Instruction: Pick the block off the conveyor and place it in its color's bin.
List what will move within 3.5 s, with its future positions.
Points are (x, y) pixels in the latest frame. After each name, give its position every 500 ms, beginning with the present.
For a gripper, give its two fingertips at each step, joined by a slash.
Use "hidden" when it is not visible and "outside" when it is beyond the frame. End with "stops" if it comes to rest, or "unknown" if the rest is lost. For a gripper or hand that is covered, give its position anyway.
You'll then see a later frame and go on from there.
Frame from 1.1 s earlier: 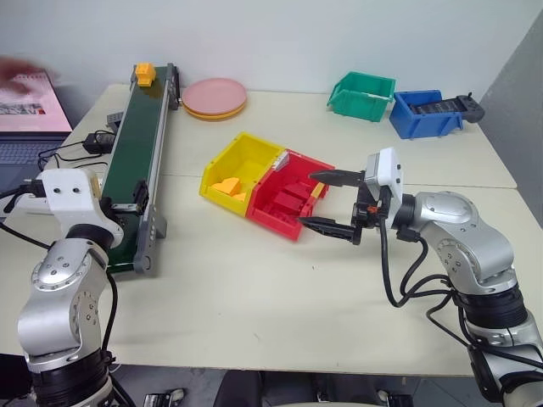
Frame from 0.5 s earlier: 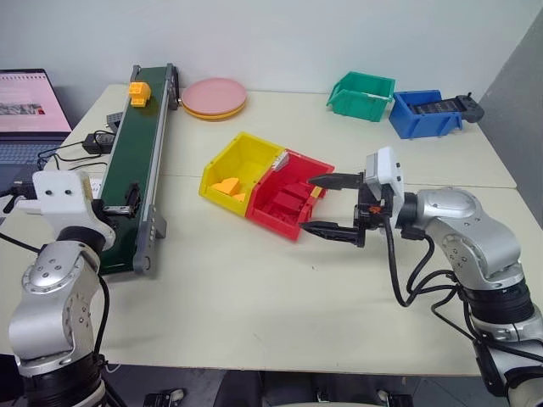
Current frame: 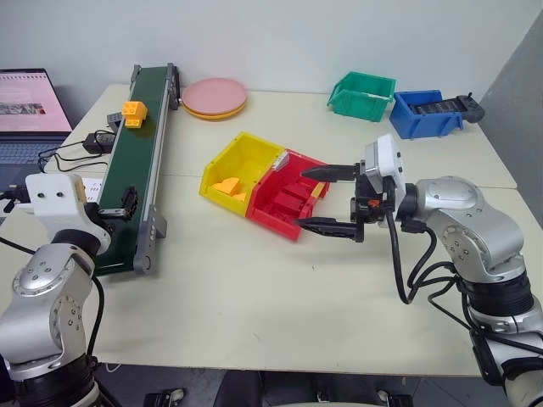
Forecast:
yellow-orange toy block: (134, 114) (127, 137) (119, 167) (111, 196) (109, 211) (147, 194) (203, 167) (227, 157)
left gripper: (74, 187)/(132, 187) (72, 184)/(129, 185) (76, 186)/(132, 188) (80, 190)/(132, 193) (90, 198)/(128, 199) (134, 180)/(165, 184) (198, 154)/(223, 162) (223, 143)/(249, 154)
right gripper: (300, 174)/(294, 221) (301, 173)/(295, 221) (301, 181)/(297, 232) (301, 190)/(299, 242) (301, 189)/(299, 241) (311, 180)/(305, 231) (328, 168)/(314, 216) (335, 164)/(317, 209)

